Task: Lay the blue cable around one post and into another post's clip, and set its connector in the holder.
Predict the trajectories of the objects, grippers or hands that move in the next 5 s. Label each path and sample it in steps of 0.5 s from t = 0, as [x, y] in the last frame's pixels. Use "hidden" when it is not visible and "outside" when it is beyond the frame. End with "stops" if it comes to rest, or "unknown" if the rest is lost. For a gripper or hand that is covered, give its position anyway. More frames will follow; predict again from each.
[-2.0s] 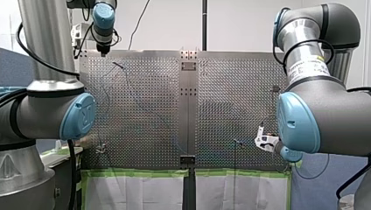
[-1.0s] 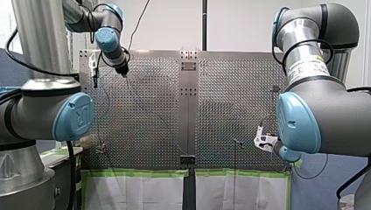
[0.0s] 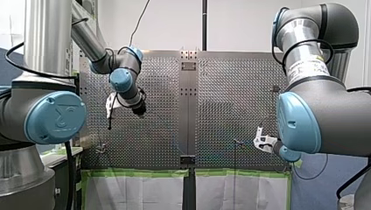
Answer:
robot's left gripper: [144, 112] [156, 108] [171, 105] [191, 104] [213, 106] [214, 114] [218, 135] [224, 150] [224, 163] [217, 180] [212, 177]

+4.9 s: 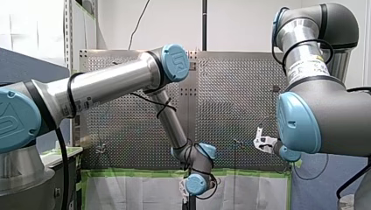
robot's left gripper: [212, 181] [207, 161] [197, 158] [194, 162] [195, 160] [199, 160] stops

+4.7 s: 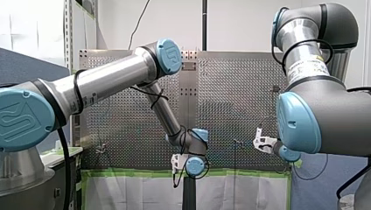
robot's left gripper: [199, 159] [200, 159] [204, 159] [217, 154] [223, 148] [225, 152] [227, 147] [223, 153] [221, 152] stops
robot's right gripper: [269, 142] [269, 142] [272, 143] [279, 141] [288, 140] [294, 139] [295, 140] [296, 141] [294, 139] stops

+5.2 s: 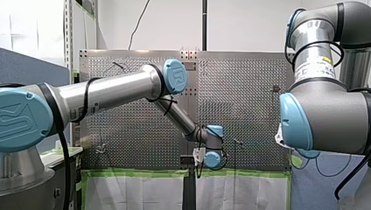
robot's right gripper: [293, 138] [290, 137] [290, 137] [292, 139] [291, 138] [291, 138] [289, 143] stops

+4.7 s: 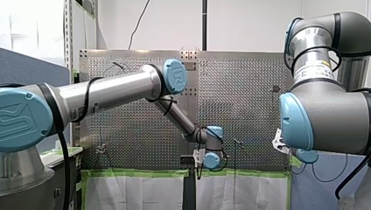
robot's left gripper: [221, 152] [215, 154] [220, 154] [222, 152] [218, 154] [217, 151] [215, 149] [215, 147] [216, 148] [221, 148] [222, 147]

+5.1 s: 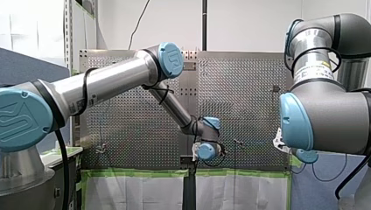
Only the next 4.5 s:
robot's left gripper: [222, 150] [222, 152] [222, 141] [227, 139] [227, 143] [223, 151] [221, 151] stops

